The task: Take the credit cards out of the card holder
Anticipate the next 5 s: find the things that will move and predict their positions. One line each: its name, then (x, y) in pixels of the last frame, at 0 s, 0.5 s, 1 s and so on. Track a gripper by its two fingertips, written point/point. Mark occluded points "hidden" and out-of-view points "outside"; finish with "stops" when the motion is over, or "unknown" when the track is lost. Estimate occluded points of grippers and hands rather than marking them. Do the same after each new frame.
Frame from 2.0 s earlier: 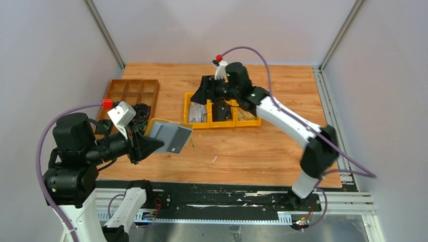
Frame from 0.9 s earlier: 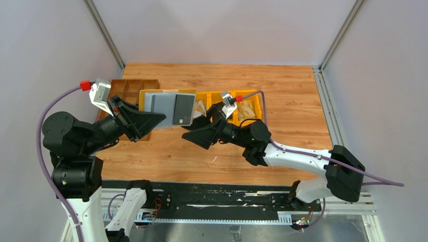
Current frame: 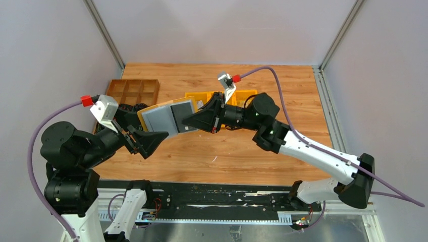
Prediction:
yellow card holder with grey sleeves: (169, 118) (167, 136) (166, 154) (168, 151) (169, 143) (174, 149) (176, 152) (175, 155) (173, 145) (171, 131) (171, 126)
black credit card: (183, 116) (178, 132) (173, 147) (172, 144) (173, 136) (175, 142) (176, 145) (174, 149) (170, 141) (167, 127) (168, 122)
robot's left gripper: (152, 115)/(168, 132) (168, 131)/(176, 148) (175, 149)/(175, 149) (173, 134)/(173, 135) (172, 129)/(173, 131) (174, 138)/(177, 148) (178, 146)/(178, 150) (177, 146)/(177, 149) (173, 136)/(173, 136) (169, 120)/(169, 120) (170, 115)/(171, 115)
robot's right gripper: (182, 121)/(182, 121) (180, 154)/(180, 154) (177, 157)/(177, 154) (186, 143)/(185, 140) (184, 134)/(184, 134) (182, 138)/(182, 138) (181, 144)/(181, 144) (181, 146)/(181, 146) (184, 132)/(188, 122) (178, 128)/(181, 125) (172, 126)/(174, 126)

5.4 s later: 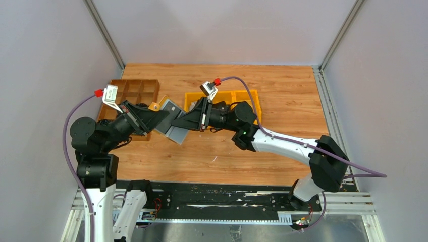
black credit card: (168, 118) (168, 119) (168, 120) (167, 119) (166, 117) (167, 118) (169, 118) (168, 117) (168, 116) (171, 123) (180, 137)
robot's right gripper: (172, 123)/(171, 123) (172, 124)/(171, 124) (172, 125)/(171, 125) (172, 126)/(171, 126) (168, 123)/(168, 123) (172, 123)/(172, 123) (173, 124)/(173, 124) (172, 121)/(172, 121) (172, 122)/(172, 122) (178, 128)/(178, 128) (176, 127)/(175, 127)

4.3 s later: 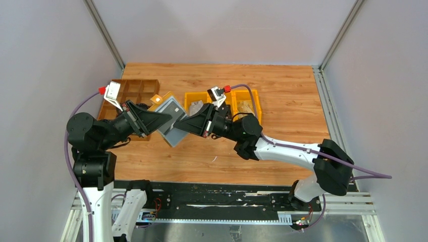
yellow card holder with grey sleeves: (171, 121) (170, 119) (169, 119) (170, 124) (171, 130) (173, 140) (172, 140) (170, 134) (169, 129) (169, 129) (170, 136)
black credit card: (169, 118) (177, 132) (186, 149) (187, 161) (189, 171) stops
robot's left gripper: (170, 115)/(171, 115) (170, 114)/(170, 114) (169, 114)/(169, 114) (163, 108)/(163, 109) (173, 127)/(173, 128) (174, 134)/(175, 134) (173, 133)/(174, 134) (169, 124)/(170, 125) (168, 121)/(169, 122) (168, 122)/(168, 123) (170, 128)/(170, 129)
robot's right gripper: (174, 124)/(174, 124) (179, 129)/(178, 129) (174, 125)/(174, 125) (192, 118)/(192, 118) (191, 123)/(194, 112) (184, 147)/(183, 141) (183, 149)/(183, 145) (186, 153)/(186, 150) (185, 143)/(185, 142) (177, 138)/(178, 136) (172, 135)/(173, 133)

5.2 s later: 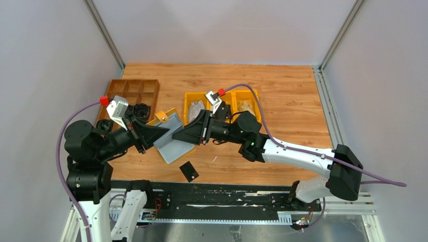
yellow card holder with grey sleeves: (171, 138) (171, 142) (176, 144) (177, 145) (178, 146) (176, 144) (174, 144) stops
robot's left gripper: (170, 129)/(170, 129) (168, 126)/(172, 131) (169, 126)/(173, 135) (172, 134)/(173, 136) (172, 130)/(172, 132) (168, 128)/(169, 130) (162, 129)/(164, 131) (164, 131)/(165, 132) (159, 127)/(160, 128) (163, 131)/(164, 132) (166, 130)/(167, 131)
robot's right gripper: (172, 136)/(172, 134) (174, 140)/(174, 140) (177, 141)/(177, 141) (178, 141)/(178, 141) (180, 142)/(180, 141) (181, 141)/(181, 141) (177, 141)/(177, 140) (177, 141)/(177, 141) (176, 143)/(175, 141) (175, 142)/(174, 140) (174, 147)/(173, 145)

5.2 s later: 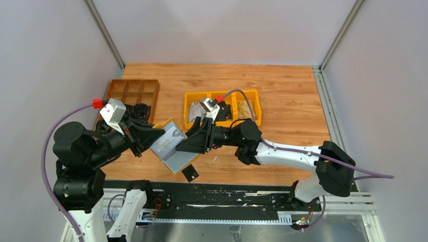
yellow card holder with grey sleeves: (173, 146) (170, 144) (171, 147) (175, 150) (173, 144) (166, 127) (170, 125) (172, 125) (173, 127) stops
silver-white credit card: (168, 140) (164, 138) (165, 140) (170, 141) (168, 137) (164, 123) (167, 121) (169, 121) (170, 122) stops
robot's left gripper: (164, 128)/(165, 129) (157, 124)/(158, 125) (159, 126)/(160, 127) (169, 136)/(176, 146) (174, 139)/(174, 140) (163, 121)/(164, 121) (170, 118)/(170, 118) (172, 119)/(172, 119) (172, 122)/(172, 122) stops
robot's right gripper: (175, 148)/(172, 145) (178, 148)/(171, 144) (173, 148)/(172, 147) (176, 151)/(175, 150) (180, 152)/(178, 146) (195, 129)/(195, 124) (171, 139)/(170, 138) (171, 136)/(169, 136) (175, 131)/(174, 131) (175, 130)/(175, 130) (180, 133)/(180, 133)

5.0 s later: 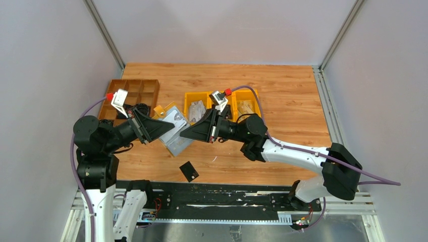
yellow card holder with grey sleeves: (173, 130) (172, 128) (171, 126) (172, 126) (172, 126) (171, 125) (165, 121) (159, 130) (162, 140) (166, 144) (170, 147)
silver-white credit card: (171, 125) (170, 123) (170, 122) (171, 124) (172, 125) (175, 128) (190, 124) (198, 113) stops
robot's left gripper: (173, 124)/(174, 125) (172, 122)/(173, 123) (171, 122)/(173, 123) (172, 123)/(173, 123) (172, 123)/(172, 123) (172, 121)/(172, 121) (167, 116)/(167, 116) (158, 128)/(159, 128) (165, 137)/(166, 138) (168, 141)/(169, 141) (172, 144)/(173, 145)
robot's right gripper: (180, 133)/(180, 133) (177, 129)/(175, 129) (172, 127)/(172, 127) (177, 130)/(177, 130) (178, 130)/(176, 130) (177, 129)/(177, 129) (195, 132)/(195, 132) (200, 98)/(200, 98) (199, 111)/(199, 111) (194, 105)/(201, 104) (192, 133)/(190, 119)

